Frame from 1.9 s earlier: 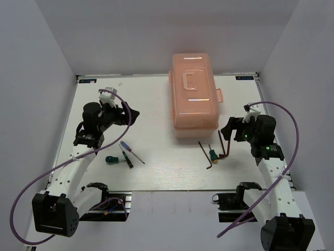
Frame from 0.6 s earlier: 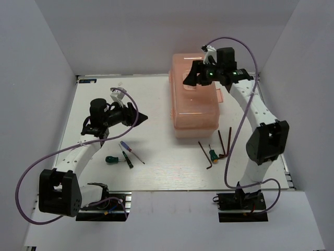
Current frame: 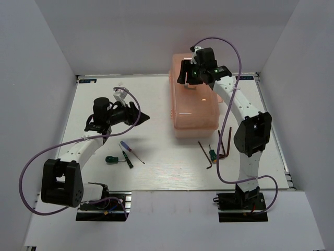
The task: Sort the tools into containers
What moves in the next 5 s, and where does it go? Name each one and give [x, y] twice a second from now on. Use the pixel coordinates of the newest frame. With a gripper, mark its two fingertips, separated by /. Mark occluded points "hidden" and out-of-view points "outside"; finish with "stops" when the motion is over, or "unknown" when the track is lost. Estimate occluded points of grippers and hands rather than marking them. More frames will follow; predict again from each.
robot's left gripper: [142, 114]/[149, 117] [150, 104]/[156, 107] [162, 93]/[169, 97] [178, 87]/[184, 90] [180, 83]/[188, 86] [188, 81]/[196, 83] [187, 78]/[196, 79] [188, 77]/[196, 78] [189, 78]/[195, 79] [190, 78]/[194, 78] [189, 77]/[193, 77]
robot's right gripper: [178, 81]/[188, 81] [180, 81]/[187, 82] [182, 81]/[187, 82] [182, 80]/[187, 82] [184, 79]/[189, 81] [185, 76]/[190, 78] [202, 73]/[209, 75] [220, 92]/[229, 97] [218, 97]/[225, 102] [219, 96]/[219, 96] [220, 96]/[220, 96]

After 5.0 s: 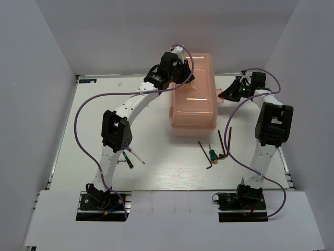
pink plastic toolbox: [194, 95] [194, 93] [189, 90] [185, 91] [181, 92] [177, 96] stops
large brown hex key: [228, 145] [228, 145] [228, 145] [228, 145] [228, 145] [228, 145] [228, 145] [228, 145] [228, 145] [234, 145] [233, 127]
medium brown hex key: [222, 144] [222, 144] [222, 144] [222, 144] [222, 144] [222, 144] [222, 144] [222, 144] [222, 144] [224, 149] [225, 152]
robot's left gripper: [189, 77]/[193, 77] [187, 75]/[191, 75] [167, 70]/[170, 70] [145, 79]/[148, 79] [125, 89]/[140, 87] [110, 94]/[125, 91] [108, 101]/[122, 98] [124, 134]/[126, 134] [132, 142]/[139, 143] [148, 146]/[154, 148] [171, 156]/[177, 159]
robot's right gripper: [220, 96]/[220, 96] [220, 96]/[221, 96] [221, 96]/[221, 97] [221, 96]/[222, 97] [223, 96]/[223, 97] [223, 97]/[224, 97] [224, 99]/[233, 104] [235, 129]/[240, 128] [226, 141]/[233, 141] [232, 142]/[232, 142] [244, 128]/[244, 128]

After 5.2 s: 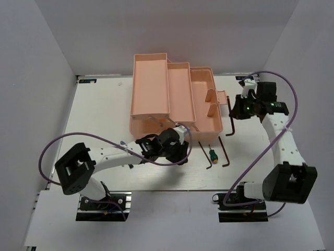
large brown hex key: [231, 117] [205, 113] [200, 117] stops
thin brown hex key: [206, 155] [206, 155] [206, 155] [206, 155] [205, 156] [201, 157] [198, 159] [194, 159] [191, 159] [189, 164] [185, 171]
robot's left gripper: [181, 157]/[187, 160] [194, 156]/[201, 159] [199, 154]/[207, 156] [203, 149]/[209, 150] [201, 149]/[206, 150] [197, 153]/[199, 153] [190, 157]/[195, 158] [192, 160]/[195, 161] [193, 161]/[194, 161] [192, 166]/[193, 166] [186, 171]/[187, 171]
robot's right gripper: [231, 115]/[231, 115] [203, 107]/[208, 107] [228, 115]/[232, 115] [228, 147]/[231, 146] [229, 146]/[233, 146] [229, 146]/[233, 146] [229, 146]/[233, 146] [229, 146]/[233, 146] [227, 146]/[235, 147] [223, 147]/[237, 147] [223, 147]/[237, 147]

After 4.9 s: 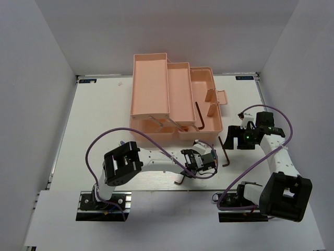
medium brown hex key: [225, 152] [225, 152] [225, 152] [225, 152] [225, 152] [225, 152] [228, 151] [233, 151] [240, 142] [215, 113] [187, 122]
thin brown hex key: [185, 172] [187, 168] [203, 151] [212, 118] [204, 110] stops
robot's left gripper: [186, 171]/[187, 171] [190, 168]/[190, 168] [208, 151]/[209, 151] [212, 112]/[212, 112] [207, 104]/[209, 104] [198, 101]/[210, 104] [144, 133]/[157, 135] [138, 146]/[151, 147] [135, 156]/[147, 156] [127, 163]/[141, 161] [113, 168]/[130, 163]
robot's right gripper: [223, 147]/[237, 147] [224, 147]/[238, 147] [228, 147]/[235, 147] [228, 147]/[236, 147] [226, 153]/[234, 152] [223, 153]/[230, 152] [228, 151]/[230, 150] [234, 152]/[234, 151] [241, 142]/[242, 142] [214, 111]/[215, 111] [205, 113]/[211, 111]

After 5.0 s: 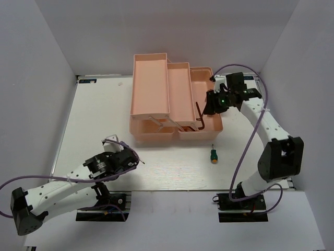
stubby green screwdriver with orange cap: [213, 155] [213, 155] hidden [214, 155] [210, 150] [203, 141] hidden hidden [173, 93] stops
stubby green screwdriver: hidden hidden hidden hidden hidden hidden hidden hidden [114, 157] [120, 145] [139, 108]
robot's left gripper: [114, 168]/[131, 163] [108, 174]/[123, 167] [108, 174]/[123, 167] [108, 174]/[123, 167] [107, 174]/[122, 168] [107, 174]/[121, 169] [105, 171]/[120, 165] [108, 159]/[118, 150] [109, 157]/[117, 147] [111, 155]/[116, 151] [112, 115]/[119, 112]
robot's right gripper: [204, 113]/[210, 111] [213, 163]/[225, 157] [208, 158]/[222, 153] [207, 159]/[219, 156] [210, 158]/[216, 156] [198, 132]/[201, 127] [176, 103]/[186, 97] [195, 116]/[207, 108] [202, 123]/[214, 116] [205, 124]/[217, 118] [209, 129]/[209, 129]

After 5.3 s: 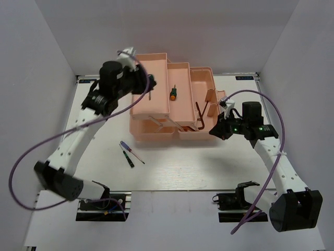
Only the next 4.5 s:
stubby green screwdriver: [151, 85] [179, 84] [185, 96] [187, 100] stops
blue-handled screwdriver: [131, 151] [131, 151] [131, 151] [131, 151] [131, 151] [131, 151] [131, 151] [130, 153] [132, 154] [140, 154]
slim black and green screwdriver: [127, 157] [127, 157] [127, 157] [127, 157] [127, 157] [127, 157] [127, 157] [126, 157] [125, 159] [124, 165]
robot's left gripper: [149, 82]/[156, 82] [182, 81]/[188, 82] [180, 89]/[188, 91] [177, 88]/[178, 88] [114, 142]/[126, 139] [100, 156]/[111, 150] [94, 160]/[105, 154] [93, 161]/[104, 154] [96, 161]/[106, 155] [109, 164]/[119, 158]
robot's right gripper: [210, 132]/[210, 132] [213, 130]/[213, 130] [210, 132]/[216, 128] [204, 136]/[205, 134] [166, 159]/[166, 156] [146, 157]/[147, 153] [136, 158]/[139, 154] [136, 160]/[138, 156] [137, 158]/[137, 158] [150, 158]/[150, 158]

